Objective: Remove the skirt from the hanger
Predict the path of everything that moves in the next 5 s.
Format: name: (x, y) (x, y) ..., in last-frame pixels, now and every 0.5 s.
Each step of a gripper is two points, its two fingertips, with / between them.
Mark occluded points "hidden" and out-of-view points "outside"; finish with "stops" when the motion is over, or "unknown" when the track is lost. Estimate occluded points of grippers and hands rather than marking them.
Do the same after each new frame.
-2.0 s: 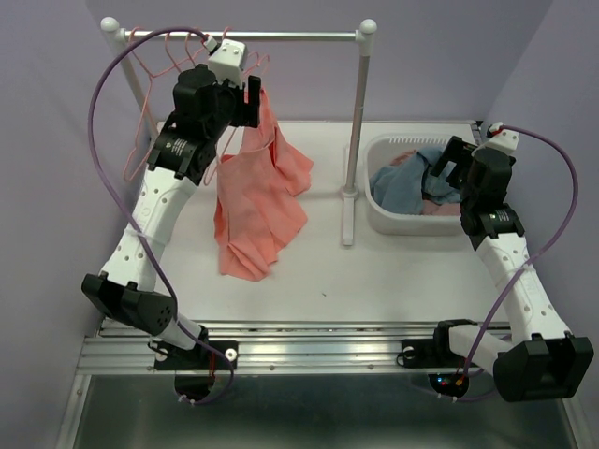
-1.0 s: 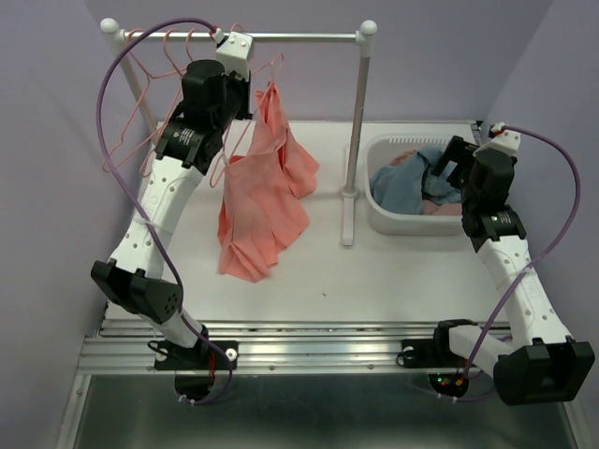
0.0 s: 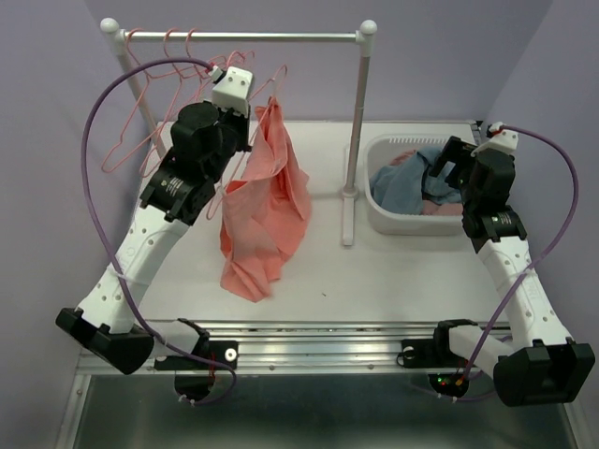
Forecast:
salmon pink pleated skirt: (265, 205) (266, 226) (268, 228) (267, 229) (267, 230) (267, 229) (267, 228) (269, 227) (273, 234) (277, 240) (278, 241)
pink wire hanger: (241, 127) (255, 186) (259, 190) (261, 189) (260, 188) (260, 188) (258, 185) (255, 181) (254, 178) (253, 176) (253, 193)
robot's left gripper: (246, 114)/(246, 114) (253, 186)/(253, 186) (262, 173)/(262, 173) (261, 172)/(261, 172) (261, 171)/(261, 171) (261, 172)/(261, 172) (259, 171)/(259, 171) (252, 165)/(252, 165) (251, 161)/(251, 161) (246, 158)/(246, 158) (252, 172)/(252, 172)
robot's right gripper: (439, 155)/(473, 165) (349, 202)/(374, 184) (299, 283)/(299, 248) (268, 272)/(269, 237) (268, 268)/(269, 230) (254, 263)/(255, 227) (253, 257)/(253, 242) (259, 250)/(259, 250) (266, 263)/(266, 263) (269, 261)/(269, 261) (285, 246)/(285, 246)

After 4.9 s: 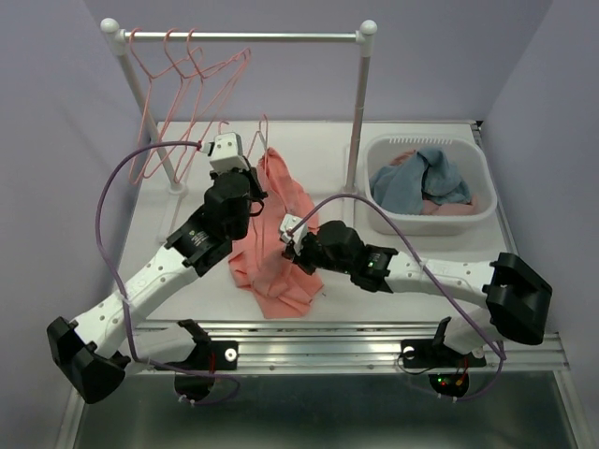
salmon pink pleated skirt: (277, 240) (284, 242) (283, 241) (283, 244) (285, 245) (285, 239) (294, 228) (312, 208) (414, 124) (463, 131) (427, 153)
pink wire hanger: (253, 185) (254, 226) (242, 237) (237, 236) (236, 238) (236, 239) (228, 240) (222, 241) (226, 239) (233, 234) (239, 231)
robot's left gripper: (252, 168)/(252, 168) (255, 210)/(255, 210) (238, 220)/(238, 220) (240, 220)/(240, 220) (240, 220)/(240, 220) (239, 226)/(239, 226) (231, 235)/(231, 235) (221, 228)/(221, 228) (225, 226)/(225, 226) (233, 221)/(233, 221) (237, 218)/(237, 218)
robot's right gripper: (282, 252)/(282, 252) (302, 194)/(302, 194) (298, 205)/(303, 200) (292, 211)/(313, 184) (284, 202)/(284, 201) (292, 165)/(293, 164) (303, 166)/(303, 166) (337, 109)/(337, 109) outside (537, 10)/(537, 10) (457, 64)/(457, 64)

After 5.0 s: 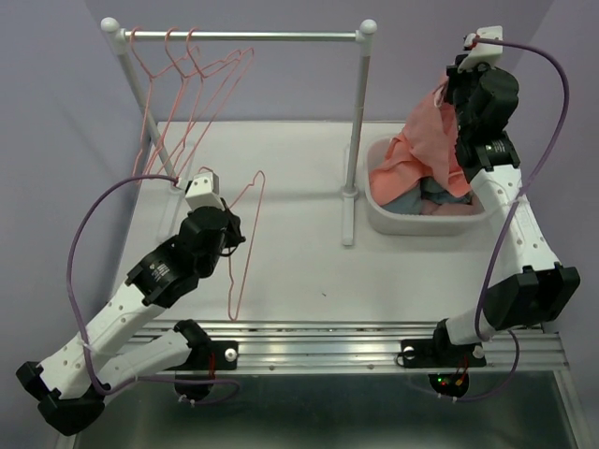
salmon pink pleated skirt: (427, 153) (418, 169) stops
pink wire hanger: (239, 231) (240, 229) (239, 228) (239, 226) (250, 184) (254, 113) (247, 86) (239, 76) (238, 92) (237, 96) (235, 100)
robot's left gripper: (237, 218)/(237, 218) (238, 216)/(238, 216) (237, 216)/(237, 216) (236, 213)/(236, 213) (247, 178)/(247, 178) (261, 102)/(261, 102) (249, 61)/(249, 61) (238, 62)/(238, 62) (238, 83)/(238, 83) (226, 80)/(248, 82) (213, 93)/(254, 95)
robot's right gripper: (456, 64)/(457, 64) (444, 134)/(444, 134) (431, 172)/(431, 172) (427, 165)/(458, 175) (438, 140)/(473, 151) (437, 147)/(471, 157) (440, 147)/(474, 157) (440, 146)/(474, 157) (440, 145)/(475, 155) (440, 145)/(474, 155) (437, 150)/(471, 161)

